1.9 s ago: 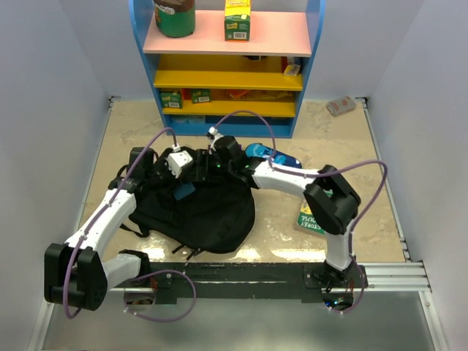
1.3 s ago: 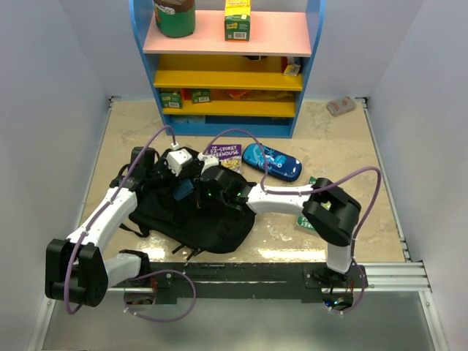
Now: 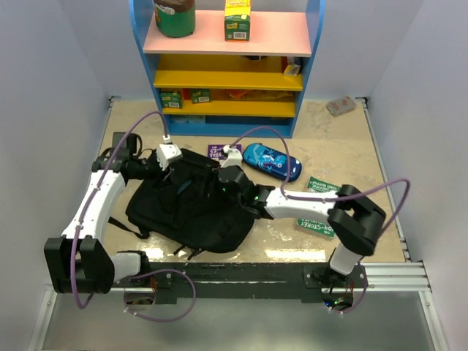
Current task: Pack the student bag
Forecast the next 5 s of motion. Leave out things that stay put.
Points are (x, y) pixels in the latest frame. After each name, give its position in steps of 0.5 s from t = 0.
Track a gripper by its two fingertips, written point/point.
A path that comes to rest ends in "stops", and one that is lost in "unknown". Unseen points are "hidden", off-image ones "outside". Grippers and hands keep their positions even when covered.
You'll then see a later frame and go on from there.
black backpack: (190, 202) (190, 202) (190, 202) (191, 202) (193, 202) (194, 202) (194, 202) (194, 202) (194, 207) (192, 212) (192, 214)
robot's left gripper: (171, 175)/(174, 183) (168, 206)/(167, 213) (168, 208)/(167, 214) (172, 207)/(172, 207) (175, 201)/(175, 201) (177, 203)/(177, 203) (177, 204)/(177, 204) (178, 203)/(178, 203) (184, 199)/(184, 199) (192, 178)/(192, 178) (180, 156)/(189, 166)
robot's right gripper: (195, 185)/(209, 185) (185, 224)/(199, 219) (188, 227)/(200, 223) (203, 232)/(211, 229) (205, 237)/(217, 233) (174, 233)/(189, 225) (177, 229)/(188, 222) (179, 227)/(180, 226) (179, 235)/(179, 235) (179, 243)/(179, 243) (178, 240)/(191, 229)

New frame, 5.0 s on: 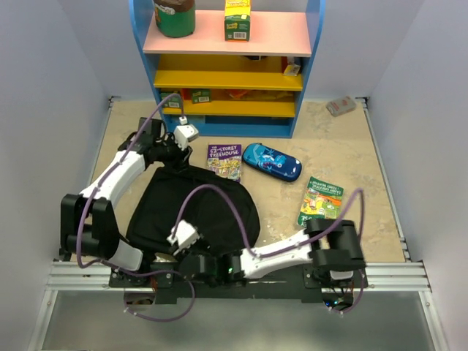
black backpack: (192, 214) (192, 216) (192, 215) (191, 208) (191, 199) (190, 190) stops
robot's left gripper: (182, 157)/(189, 166) (176, 180)/(179, 192) (199, 232)/(193, 245) (195, 214)/(195, 222) (190, 178)/(193, 186) (189, 202)/(188, 216) (189, 202)/(188, 217) (188, 209)/(186, 226) (200, 219)/(196, 235) (199, 228)/(199, 231) (199, 225)/(199, 226)
robot's right gripper: (177, 244)/(188, 235) (213, 200)/(233, 194) (211, 260)/(228, 252) (230, 246)/(245, 243) (233, 230)/(247, 228) (200, 241)/(219, 236) (192, 240)/(206, 237) (198, 237)/(198, 237) (206, 239)/(206, 239) (212, 239)/(212, 239) (233, 212)/(233, 212)

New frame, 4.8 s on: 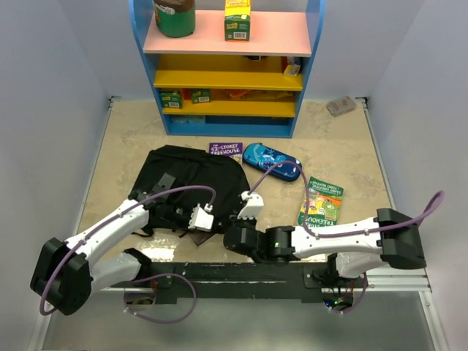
black backpack: (189, 190) (188, 189) (188, 187) (188, 187) (188, 188) (190, 193) (188, 199) (185, 201) (183, 206) stops
robot's left gripper: (199, 227)/(199, 228) (197, 223)/(196, 224) (212, 194)/(210, 217) (228, 195)/(230, 219) (228, 210)/(228, 211) (224, 224)/(224, 225) (213, 239)/(213, 240) (210, 241)/(210, 242) (213, 235)/(206, 249) (212, 216)/(210, 228) (211, 227)/(210, 234)
robot's right gripper: (225, 225)/(225, 225) (240, 204)/(240, 204) (237, 202)/(238, 202) (236, 203)/(236, 203) (240, 202)/(240, 201) (253, 182)/(253, 182) (244, 168)/(244, 168) (230, 162)/(230, 162) (226, 144)/(244, 143) (226, 201)/(241, 199) (237, 214)/(243, 214)

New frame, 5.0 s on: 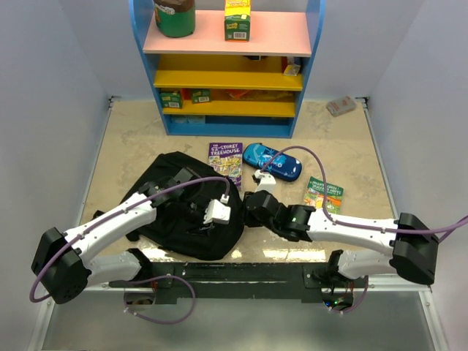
robot's left gripper: (211, 227)/(210, 234) (206, 229)/(196, 254) (197, 229)/(187, 254) (194, 233)/(191, 240) (190, 243)/(190, 244) (193, 240)/(191, 246) (201, 225)/(194, 246) (200, 231)/(192, 252) (199, 221)/(195, 242) (197, 242)/(197, 244) (187, 209)/(187, 209)
robot's right gripper: (237, 214)/(243, 214) (241, 221)/(245, 221) (242, 220)/(243, 220) (242, 221)/(243, 221) (243, 222)/(244, 222) stops

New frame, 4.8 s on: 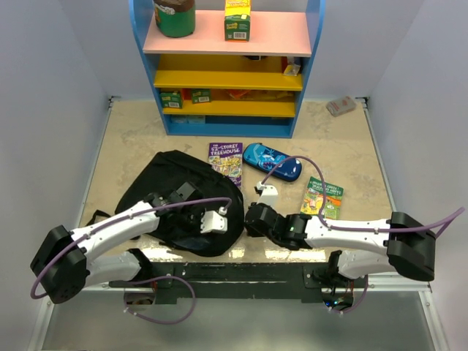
black backpack: (181, 204) (181, 191) (179, 188) (176, 185) (170, 177) (160, 176) (151, 184) (148, 187) (152, 188) (160, 184) (163, 184)
A Tale of Two Cities book: hidden (197, 209) (197, 209) (197, 209) (197, 209) (197, 209) (196, 209) (193, 212) (196, 217) (224, 227) (245, 227)
robot's left gripper: (196, 232)/(196, 233) (188, 194)/(188, 194) (181, 186)/(181, 187) (166, 175)/(167, 175) (147, 136)/(148, 136) (134, 130)/(135, 130) (134, 147)/(135, 147) (135, 149)/(136, 149) (136, 150)/(136, 150) (141, 151)/(141, 152) (151, 156)/(151, 156)
robot's right gripper: (245, 224)/(245, 224) (241, 215)/(241, 215) (215, 200)/(215, 200) (218, 221)/(221, 220) (227, 199)/(245, 197) (230, 207)/(253, 204) (213, 210)/(232, 205) (206, 220)/(218, 216) (213, 226)/(214, 226) (261, 233)/(262, 233) (256, 215)/(281, 218)

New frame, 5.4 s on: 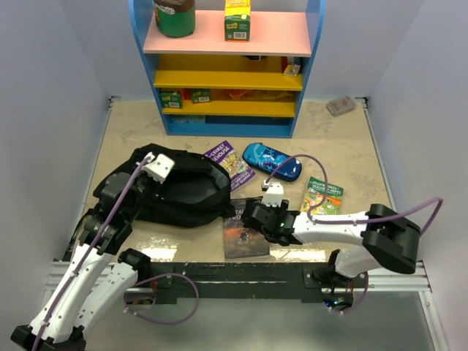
black backpack: (164, 186) (165, 184) (165, 184) (164, 184) (160, 184) (159, 184) (158, 184) (158, 184) (155, 183) stops
A Tale of Two Cities book: (246, 227) (231, 225) (239, 224) (244, 218) (214, 209) (203, 211) (205, 213) (205, 214) (200, 217) (194, 211) (183, 199)
robot's left gripper: (159, 166)/(160, 166) (163, 174)/(163, 174) (156, 182)/(156, 182) (155, 182)/(155, 182) (154, 183)/(154, 183) (154, 185)/(155, 185) (157, 187)/(157, 187) (157, 187)/(158, 188) (160, 188)/(161, 189) (165, 188)/(165, 188) (175, 196)/(175, 197)
robot's right gripper: (249, 215)/(272, 216) (247, 213)/(249, 213) (254, 211)/(255, 211) (237, 180)/(237, 180) (199, 166)/(199, 166) (209, 192)/(209, 192) (223, 213)/(246, 212) (213, 211)/(231, 211) (211, 210)/(215, 210) (199, 207)/(202, 208) (193, 180)/(195, 182)

